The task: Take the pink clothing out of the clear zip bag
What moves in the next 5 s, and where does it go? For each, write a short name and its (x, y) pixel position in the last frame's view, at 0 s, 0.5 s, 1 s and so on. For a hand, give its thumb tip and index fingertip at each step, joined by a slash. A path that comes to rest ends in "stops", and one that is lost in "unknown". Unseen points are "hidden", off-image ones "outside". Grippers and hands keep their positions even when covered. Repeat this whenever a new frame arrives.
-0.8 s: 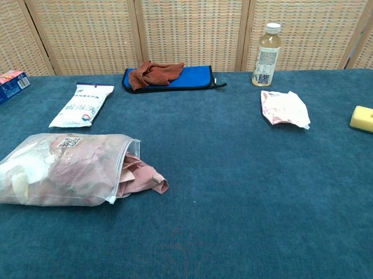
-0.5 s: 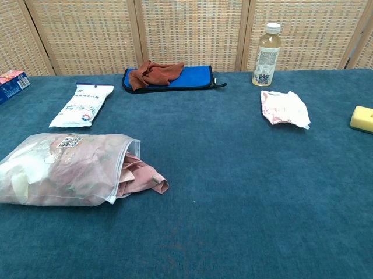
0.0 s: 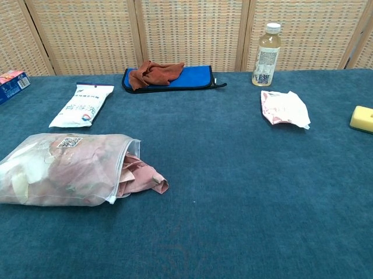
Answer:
clear zip bag: (65, 169) (65, 169) (63, 169) (66, 155) (101, 98) (157, 77) (192, 70) (217, 72) (232, 73) (236, 67) (229, 70)
pink floral clothing: (79, 171) (79, 171) (77, 168) (82, 151) (115, 91) (172, 70) (207, 64) (231, 67) (246, 68) (250, 62) (243, 65)
left robot hand: outside (7, 188)/(49, 123) (36, 182)/(57, 129) (65, 166)/(67, 122) (96, 116)/(92, 70) (145, 100)/(142, 51) (175, 94)/(173, 42) (195, 98)/(196, 45) (207, 100)/(208, 47) (212, 94)/(212, 41) (205, 96)/(207, 44)
right robot hand: outside outside outside outside outside outside outside (335, 24)/(344, 1) (280, 41)/(288, 6) (266, 36)/(267, 9) (256, 39)/(256, 19)

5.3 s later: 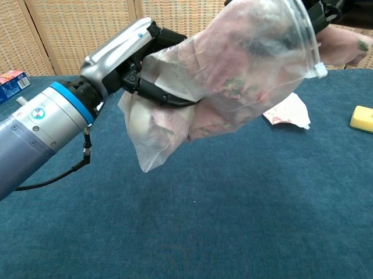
clear zip bag: (221, 76) (207, 136) (224, 165) (229, 172) (230, 173) (230, 173) (232, 171) (209, 154) (93, 124) (53, 123) (52, 125)
pink floral clothing: (237, 71) (232, 128) (244, 160) (248, 168) (249, 170) (249, 170) (251, 166) (253, 150) (299, 137) (304, 146) (303, 152)
left robot hand: (199, 102)/(202, 50) (165, 145)/(160, 93) (117, 148)/(142, 85) (130, 152)/(154, 121) (151, 152)/(168, 140) (161, 155)/(172, 147) (165, 154)/(169, 149) (138, 135)/(141, 129) (30, 89)/(31, 83) outside outside
right robot hand: (251, 48)/(252, 30) (244, 119)/(241, 102) (267, 146)/(261, 130) (274, 152)/(268, 137) (275, 155)/(268, 140) (274, 154)/(268, 139) (278, 151)/(272, 135) (293, 135)/(288, 120) (346, 91)/(346, 77) (370, 92)/(368, 69) outside

